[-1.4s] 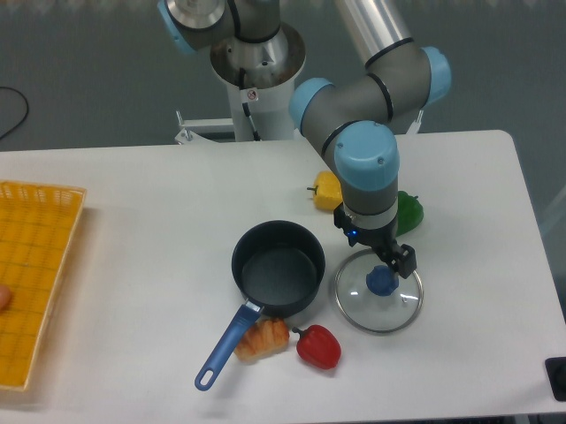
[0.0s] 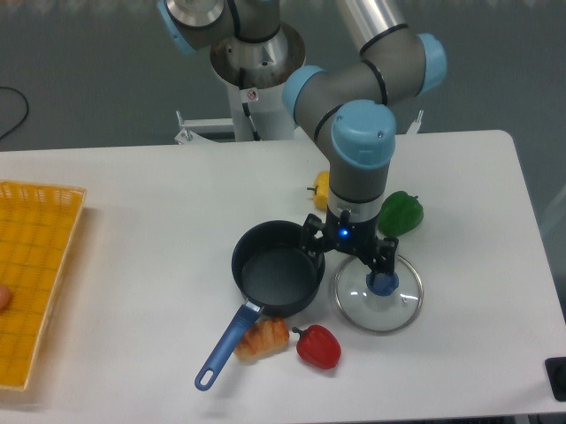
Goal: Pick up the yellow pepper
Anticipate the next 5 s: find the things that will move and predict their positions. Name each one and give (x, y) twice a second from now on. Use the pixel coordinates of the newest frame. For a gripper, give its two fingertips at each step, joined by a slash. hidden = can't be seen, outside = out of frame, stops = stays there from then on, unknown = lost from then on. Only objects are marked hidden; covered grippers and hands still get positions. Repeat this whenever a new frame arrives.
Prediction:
gripper: (372, 284)/(321, 269) (355, 271)/(311, 251) (342, 249)/(312, 214) (321, 229)/(311, 186) (320, 209)/(312, 168) (337, 201)/(328, 161) (339, 206)/(331, 166) (336, 206)/(328, 166) (336, 208)/(327, 169) (337, 207)/(329, 175) (343, 209)/(336, 181)

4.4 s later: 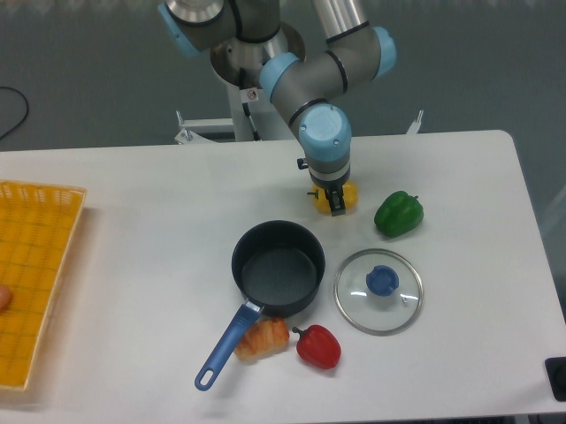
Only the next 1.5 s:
gripper: (337, 207)/(330, 175) (340, 207)/(333, 179) (349, 207)/(340, 179) (348, 211)/(336, 184)

